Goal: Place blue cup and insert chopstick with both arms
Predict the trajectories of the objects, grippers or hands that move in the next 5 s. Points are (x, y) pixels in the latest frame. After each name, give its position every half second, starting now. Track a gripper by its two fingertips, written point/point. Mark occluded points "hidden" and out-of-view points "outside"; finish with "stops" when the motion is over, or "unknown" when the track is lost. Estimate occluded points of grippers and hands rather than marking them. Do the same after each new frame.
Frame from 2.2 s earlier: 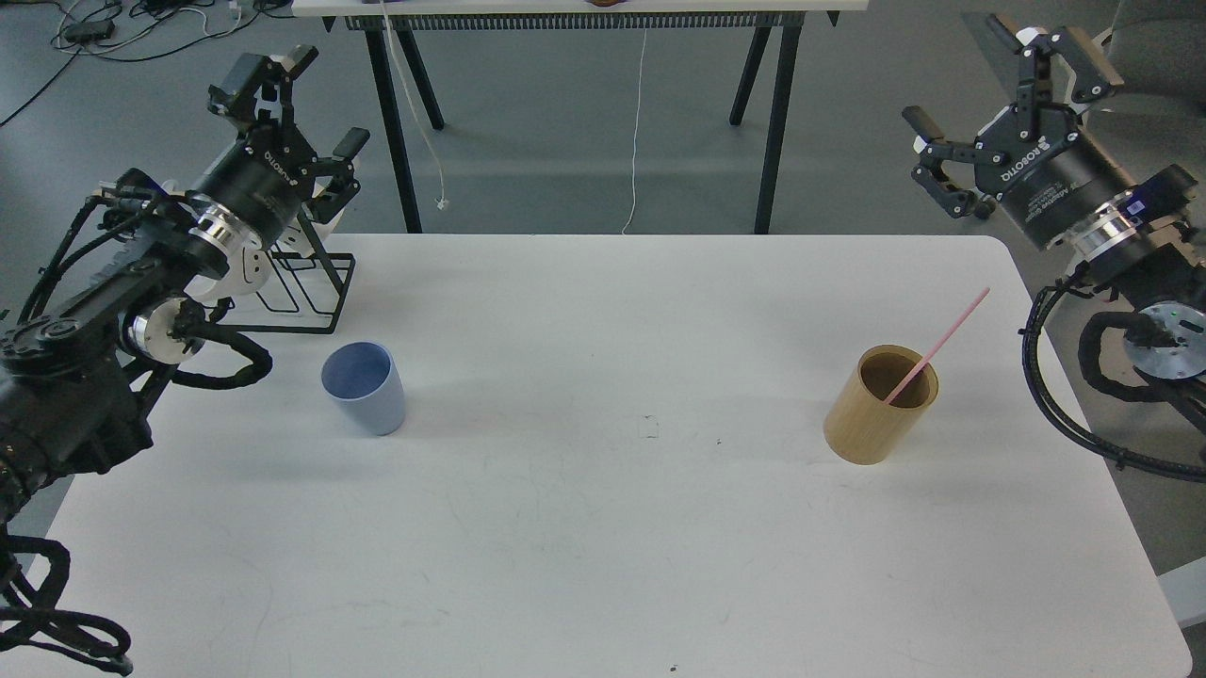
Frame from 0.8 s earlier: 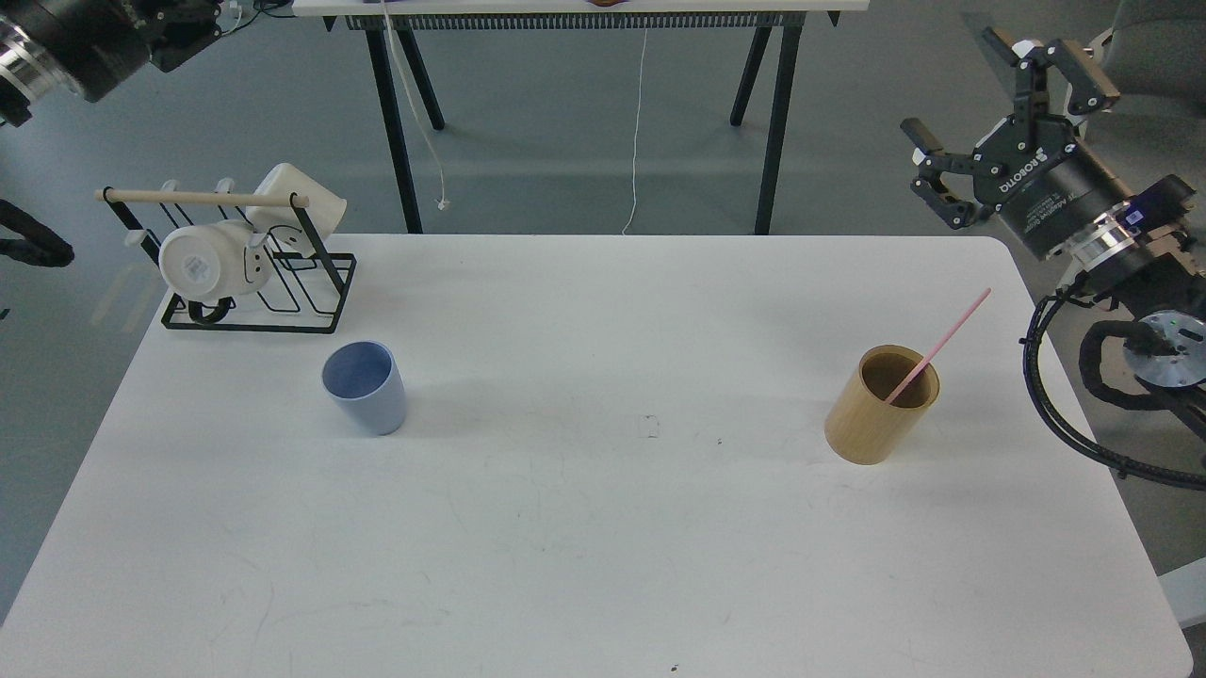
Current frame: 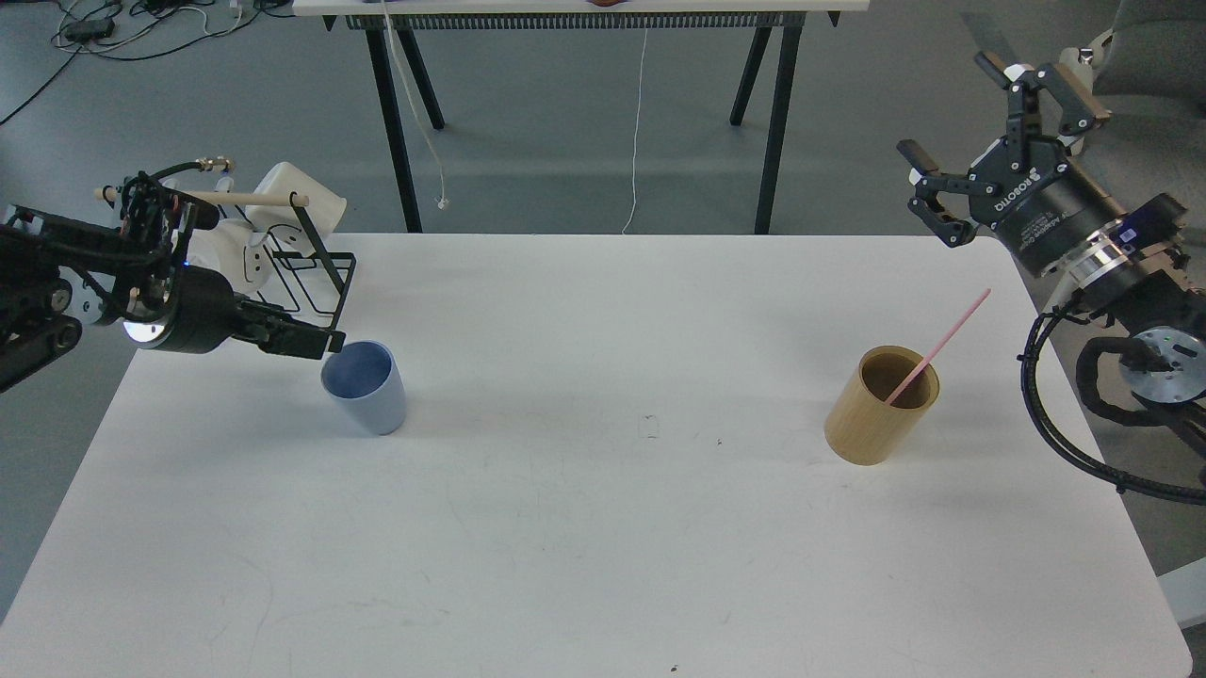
blue cup: (364, 388) (364, 388) (364, 388) (362, 395) (553, 316) (594, 355) (568, 366) (579, 379) (588, 386) stops
robot's left gripper: (335, 339)/(276, 314) (346, 360)/(289, 339) (345, 373)/(319, 364) (333, 370)/(333, 370) (527, 278)/(527, 278) (642, 356)/(642, 355) (550, 335)/(550, 335) (576, 354)/(573, 349) (587, 369)/(570, 347) (703, 304)/(648, 285) (569, 40)/(572, 115)
robot's right gripper: (983, 61)/(910, 142) (989, 63)/(916, 144) (987, 70)/(914, 150) (987, 77)/(915, 156) (1082, 30)/(997, 111) (1149, 14)/(1058, 94) (1152, 15)/(1062, 95) (1150, 21)/(1060, 100) (1148, 22)/(1058, 101) (1103, 44)/(1043, 127) (1084, 143)/(1122, 172)

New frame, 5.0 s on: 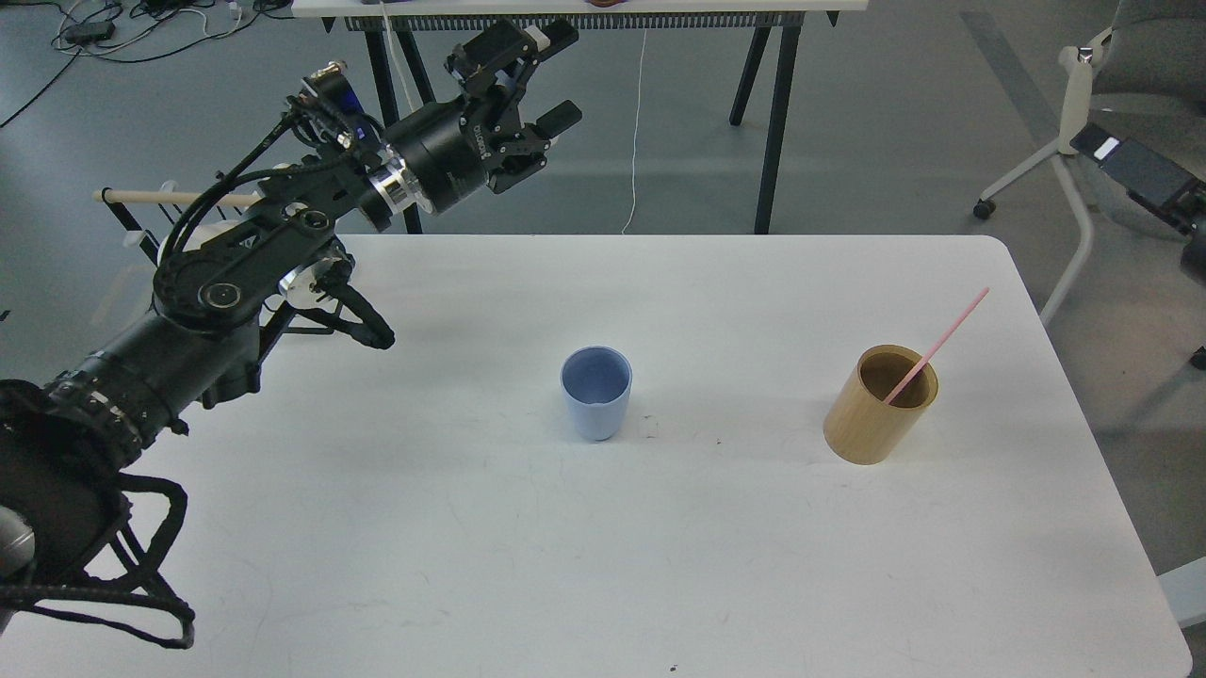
pink chopstick: (920, 365) (920, 365) (920, 365) (931, 351) (989, 233) (849, 200) (657, 221) (608, 281) (595, 322) (581, 347) (573, 350)
robot's left gripper: (564, 38)/(569, 114) (535, 77)/(543, 150) (525, 96)/(533, 167) (522, 103)/(531, 173) (521, 121)/(529, 190) (435, 211)/(441, 272) (422, 229)/(428, 290) (423, 230)/(429, 291) (424, 229)/(429, 290) (425, 217)/(432, 278) (385, 168)/(408, 234)
robot's right gripper: (1083, 147)/(1122, 175) (957, 285)/(994, 297) (956, 299)/(963, 302) (982, 291)/(982, 291) (1071, 174)/(1071, 174) (889, 87)/(889, 87) (643, 134)/(643, 134) (606, 207)/(606, 207) (584, 242)/(612, 227) (622, 120)/(670, 131) outside/(875, 79)

